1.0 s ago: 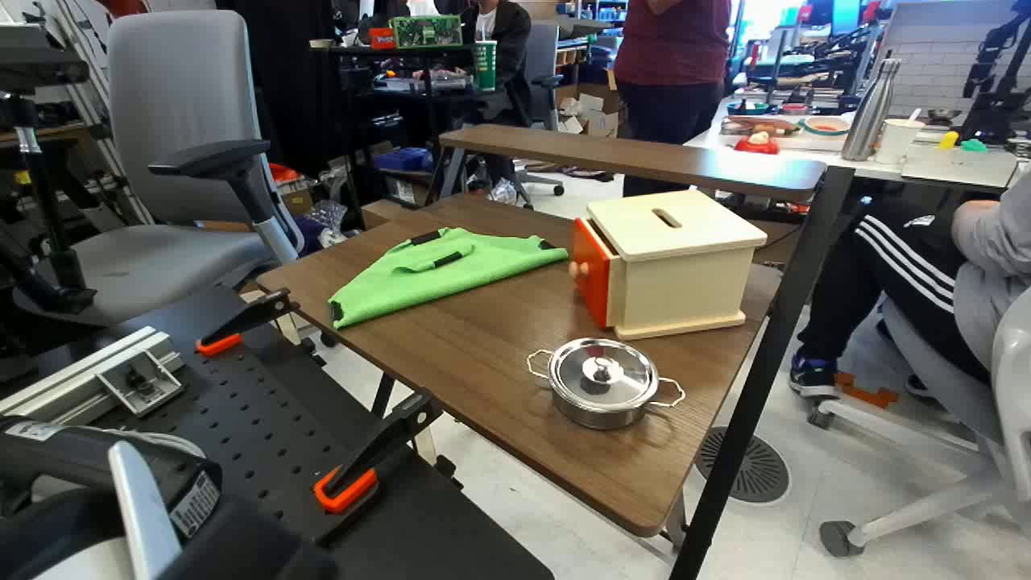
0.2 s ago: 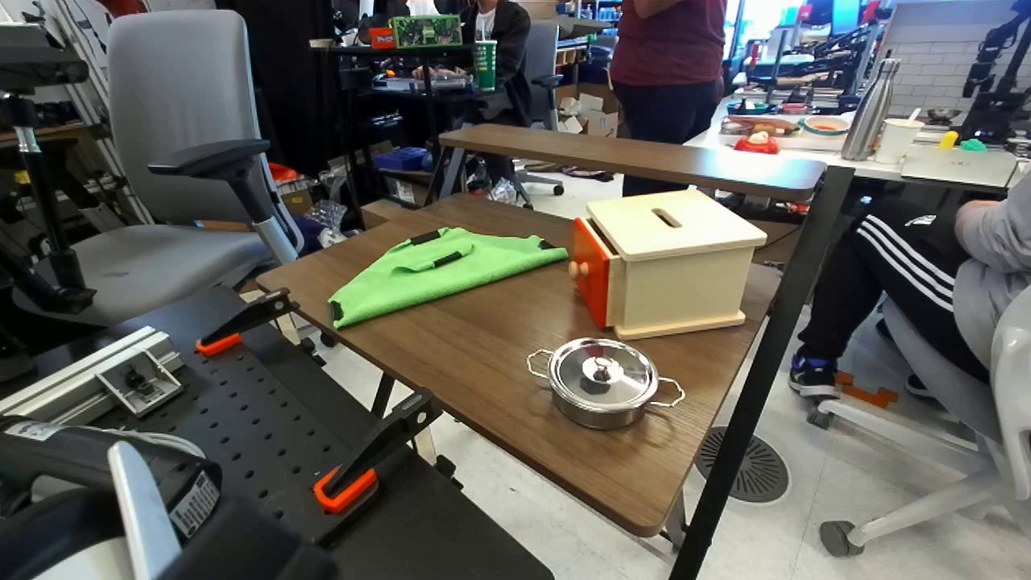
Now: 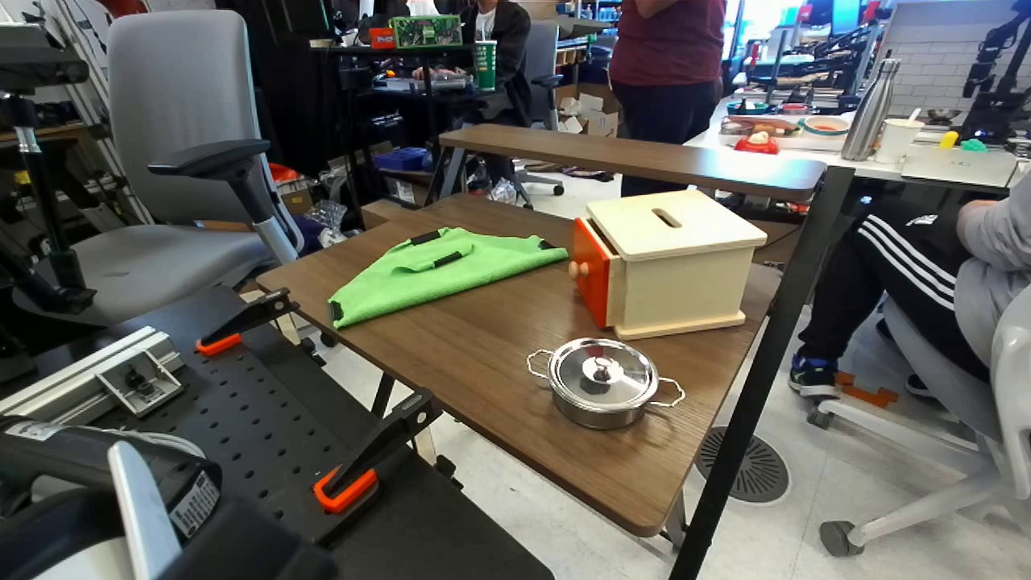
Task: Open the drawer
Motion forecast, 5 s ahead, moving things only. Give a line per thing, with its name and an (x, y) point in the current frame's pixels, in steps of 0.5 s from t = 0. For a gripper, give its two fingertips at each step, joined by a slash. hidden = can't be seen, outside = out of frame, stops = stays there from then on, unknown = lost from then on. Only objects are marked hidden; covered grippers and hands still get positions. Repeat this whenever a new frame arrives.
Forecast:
gripper: (307, 28)/(291, 42) (391, 146)/(376, 134) (461, 188)/(439, 169) (513, 226)/(489, 200) (538, 260)/(513, 231) (559, 272)/(533, 241) (575, 278)/(550, 246) (583, 288)/(560, 259) (580, 288)/(572, 278) (577, 287)/(570, 278) (569, 288)/(563, 278)

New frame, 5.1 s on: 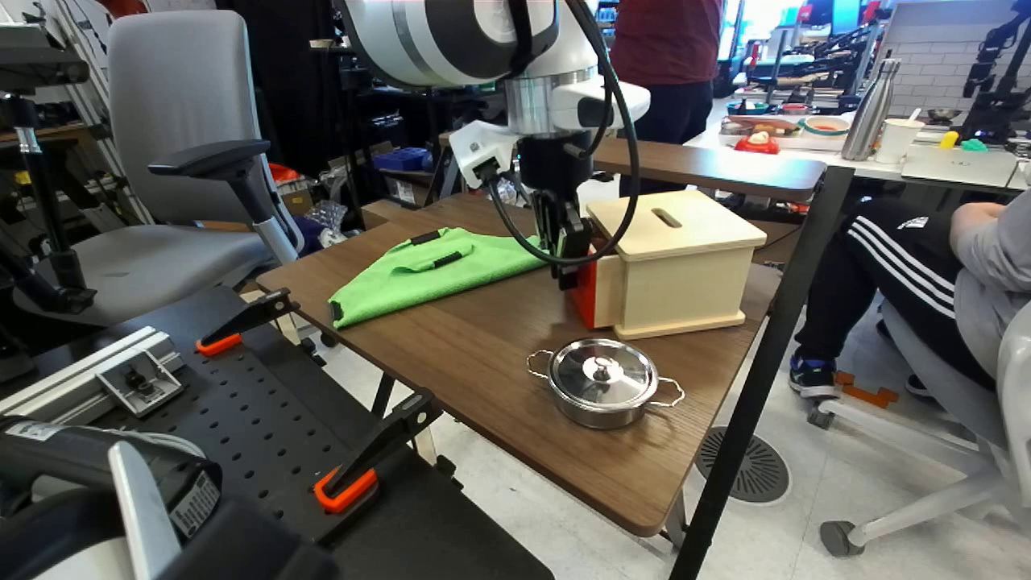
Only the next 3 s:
wooden drawer with red front: (636, 269) (628, 270) (620, 271) (612, 272) stops
gripper: (568, 288)/(561, 279) (556, 290)/(550, 281) (548, 292)/(542, 282) (541, 293)/(535, 284) (535, 295)/(529, 285) (506, 313)/(496, 295) (476, 329)/(461, 294)

